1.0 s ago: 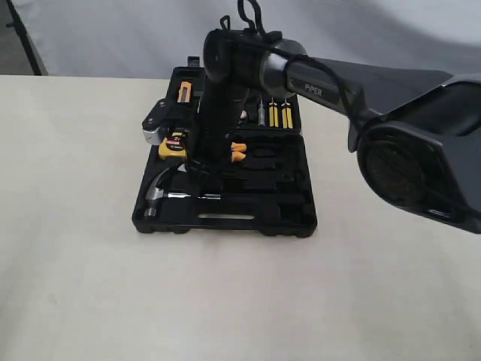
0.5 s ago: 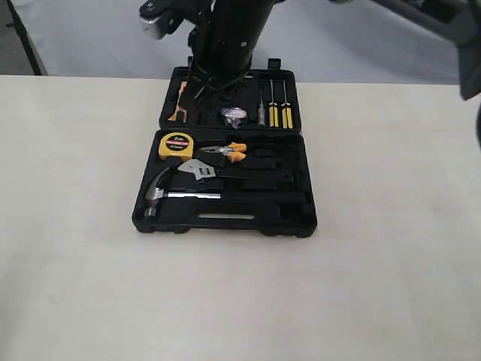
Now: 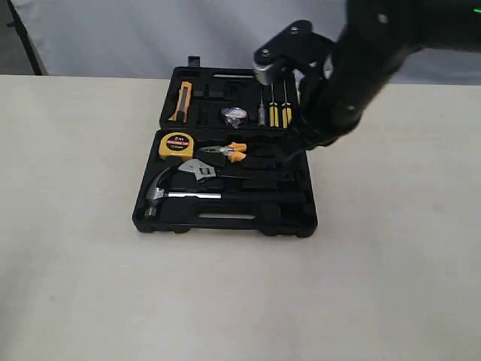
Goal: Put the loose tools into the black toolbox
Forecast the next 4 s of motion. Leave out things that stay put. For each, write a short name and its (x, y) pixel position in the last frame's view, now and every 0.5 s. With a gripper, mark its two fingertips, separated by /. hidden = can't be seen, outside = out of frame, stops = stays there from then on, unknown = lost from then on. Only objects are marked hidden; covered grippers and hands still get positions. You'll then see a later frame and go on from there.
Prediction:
robot's right gripper: (308, 140)/(308, 139) (390, 173)/(391, 173) (447, 198)/(447, 198) outside outside stops

